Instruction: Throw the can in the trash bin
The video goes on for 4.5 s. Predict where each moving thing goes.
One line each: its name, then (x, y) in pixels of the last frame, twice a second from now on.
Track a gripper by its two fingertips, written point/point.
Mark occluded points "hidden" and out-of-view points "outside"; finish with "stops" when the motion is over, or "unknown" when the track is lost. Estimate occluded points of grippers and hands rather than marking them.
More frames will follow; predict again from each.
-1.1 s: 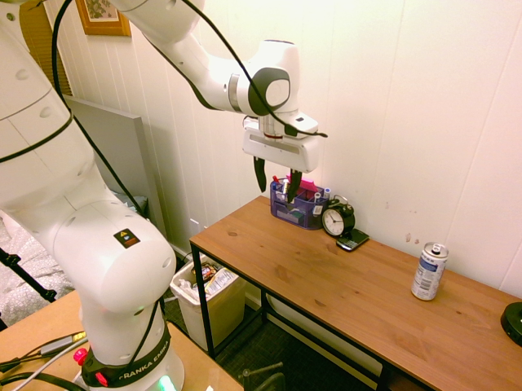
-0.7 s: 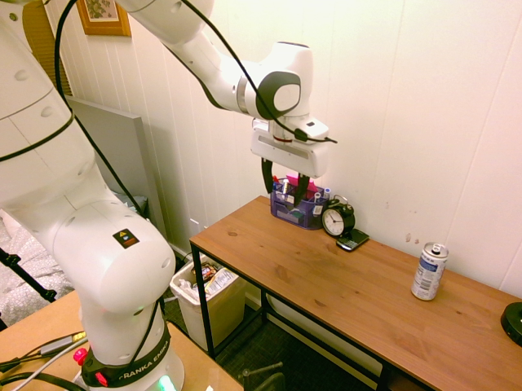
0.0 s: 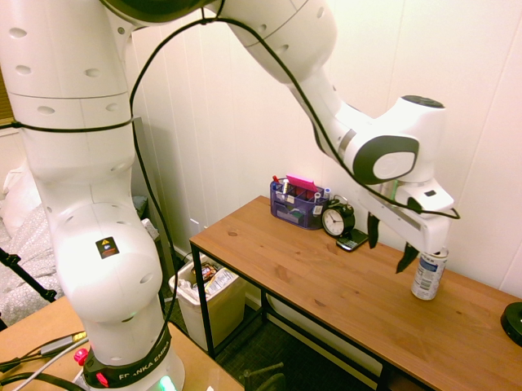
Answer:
white and blue can: (429, 271) (429, 271) (427, 268) (427, 267) (418, 259) (354, 216) (287, 174) (220, 152) (207, 156) (206, 156)
gripper: (401, 269)/(376, 246) (441, 258)/(415, 236) (438, 261)/(413, 241) (437, 272)/(412, 251) (435, 264)/(419, 252) (397, 240)/(382, 232) (291, 166)/(278, 165) (224, 147)/(212, 147) (213, 152)/(201, 151) (218, 149)/(200, 147)

